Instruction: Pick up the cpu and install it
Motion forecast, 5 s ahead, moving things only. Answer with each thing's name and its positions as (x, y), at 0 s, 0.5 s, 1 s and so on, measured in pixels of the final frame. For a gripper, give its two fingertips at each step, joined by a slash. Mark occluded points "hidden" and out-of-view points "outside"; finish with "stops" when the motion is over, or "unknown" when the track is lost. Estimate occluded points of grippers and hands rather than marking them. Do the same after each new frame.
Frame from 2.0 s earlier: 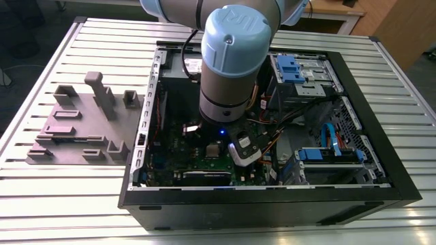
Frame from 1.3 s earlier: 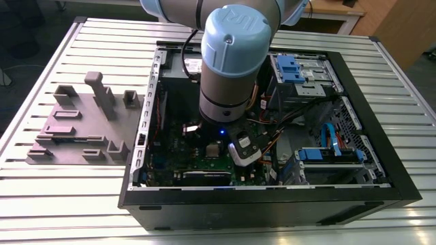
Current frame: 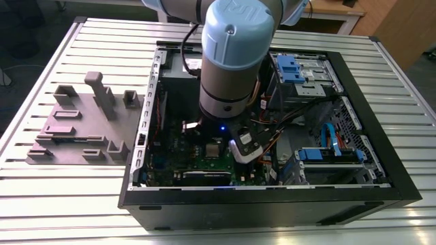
gripper: (224, 151)/(206, 151) (224, 149)/(206, 150) (224, 149)/(206, 149) (222, 149)/(208, 150) (217, 149)/(213, 150) (215, 149)/(215, 149) (215, 149)/(215, 149) (215, 149)/(215, 149) (215, 149)/(215, 149) (215, 145)/(215, 145) (216, 142)/(216, 142)

